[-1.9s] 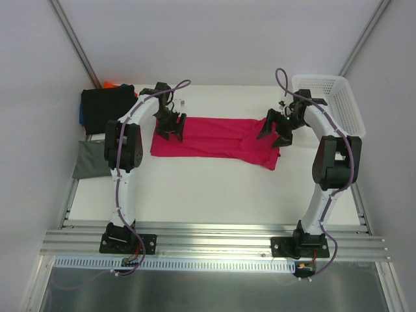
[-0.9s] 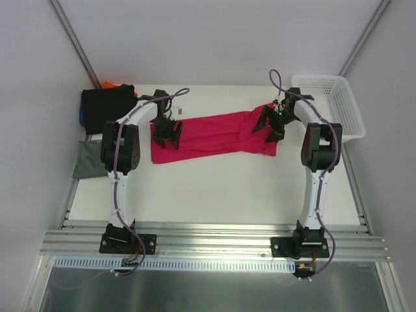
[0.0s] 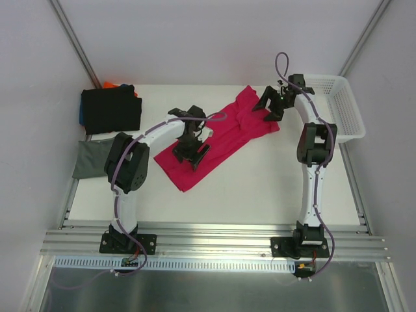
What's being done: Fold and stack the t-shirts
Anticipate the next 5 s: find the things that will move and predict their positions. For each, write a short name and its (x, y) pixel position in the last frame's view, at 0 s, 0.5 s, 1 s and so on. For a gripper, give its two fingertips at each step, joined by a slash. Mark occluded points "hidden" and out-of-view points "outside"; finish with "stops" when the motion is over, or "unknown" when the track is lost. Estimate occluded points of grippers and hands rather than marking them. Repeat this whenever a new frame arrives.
red t-shirt: (218, 137) (218, 137) (218, 137) (219, 139) (222, 141) (225, 144) (228, 149) (227, 154) (222, 155) stops
robot's left gripper: (182, 162)/(194, 170) (183, 141)/(195, 148) (170, 144)/(182, 148) (170, 152)/(182, 155) (171, 175)/(180, 177) (183, 188)/(183, 189) (187, 198)/(187, 198) (203, 207)/(203, 208) (196, 205)/(209, 215) (180, 190)/(195, 201) (175, 179)/(189, 185)
robot's right gripper: (253, 111)/(264, 119) (252, 103)/(263, 112) (240, 117)/(252, 126) (240, 122)/(252, 131) (241, 118)/(252, 126) (241, 117)/(252, 126) (244, 116)/(255, 125) (237, 113)/(247, 122) (227, 111)/(237, 119) (240, 108)/(251, 118) (249, 160)/(258, 167)

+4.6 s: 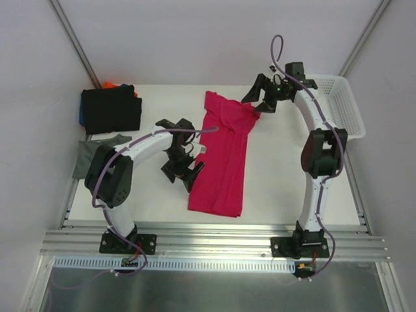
robot's left gripper: (174, 182)/(190, 192) (176, 181)/(189, 185) (178, 193)/(191, 194) (180, 195)/(192, 195) (180, 175)/(192, 176) (183, 131)/(197, 135) (170, 90)/(189, 97) (158, 80)/(179, 88) (150, 83)/(173, 93) (148, 87)/(171, 97) (148, 119)/(171, 124)
robot's right gripper: (242, 103)/(254, 111) (247, 184)/(257, 192) (239, 200)/(250, 208) (235, 201)/(248, 207) (232, 171)/(246, 175) (233, 114)/(246, 116) (231, 117)/(245, 118) (228, 110)/(243, 112) (223, 105)/(237, 107) (215, 105)/(228, 107) (245, 97)/(260, 100)

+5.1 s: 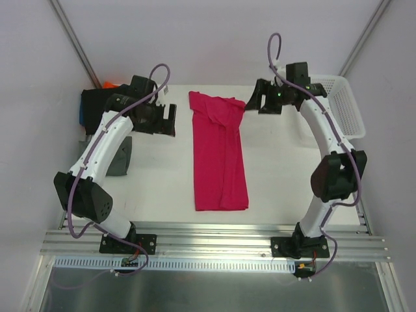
red t-shirt: (218, 151) (218, 151) (218, 151) (218, 151) (218, 151) (218, 151) (219, 151) (219, 149) (218, 140) (218, 131) (218, 129)
robot's left gripper: (154, 133)/(175, 135) (171, 182)/(185, 177) (176, 193)/(189, 186) (181, 195)/(194, 189) (192, 200)/(203, 196) (193, 199)/(203, 196) (197, 203)/(201, 202) (200, 203)/(200, 203) (201, 181)/(201, 181) (194, 156)/(195, 156) (195, 142)/(195, 142)
robot's right gripper: (245, 110)/(258, 113) (249, 190)/(261, 196) (239, 196)/(251, 201) (241, 197)/(253, 202) (236, 202)/(249, 207) (233, 202)/(245, 207) (236, 203)/(245, 207) (240, 204)/(240, 204) (237, 176)/(237, 176) (242, 148)/(242, 148) (238, 139)/(238, 139)

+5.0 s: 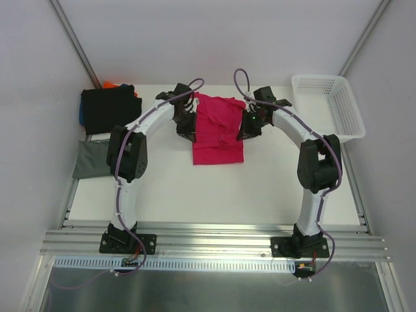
robot's left gripper: (195, 141)/(195, 141) (182, 136)/(202, 136) (175, 121)/(196, 123) (162, 117)/(184, 120) (155, 119)/(177, 120) (155, 124)/(177, 124) (172, 135)/(191, 133) (195, 138)/(211, 135) (201, 139)/(216, 137) (193, 135)/(208, 133) (195, 141)/(207, 139)
robot's right gripper: (238, 139)/(238, 139) (233, 135)/(246, 135) (227, 129)/(239, 130) (211, 146)/(222, 146) (209, 141)/(220, 142) (216, 108)/(229, 107) (219, 120)/(231, 120) (224, 133)/(236, 134) (228, 129)/(241, 131) (232, 128)/(244, 130) (233, 128)/(246, 130)

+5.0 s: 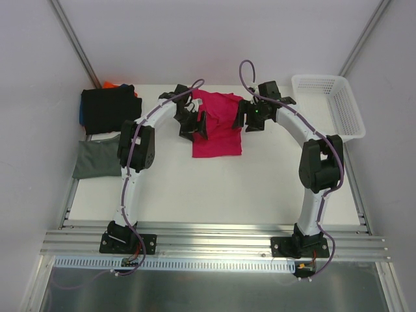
robot's left gripper: (195, 141)/(207, 139) (198, 138)/(206, 137) (202, 137)/(202, 137) (199, 137)/(203, 136) (198, 134)/(204, 133) (198, 134)/(203, 134) (198, 136)/(203, 135) (200, 138)/(201, 138) (201, 134)/(201, 134) (200, 127)/(202, 127) (186, 124)/(205, 123)

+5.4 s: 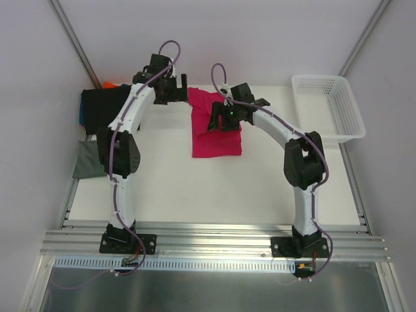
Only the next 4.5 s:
robot's left gripper: (167, 103)/(187, 101) (143, 100)/(164, 96) (142, 107)/(163, 102) (149, 114)/(169, 110) (156, 116)/(176, 112) stops
robot's right gripper: (208, 130)/(220, 131) (199, 143)/(212, 143) (202, 137)/(215, 136) (215, 117)/(229, 117) (212, 126)/(226, 125) (207, 132)/(221, 131) (206, 136)/(219, 135) (210, 122)/(224, 121) (213, 107)/(228, 107) (204, 126)/(218, 126)

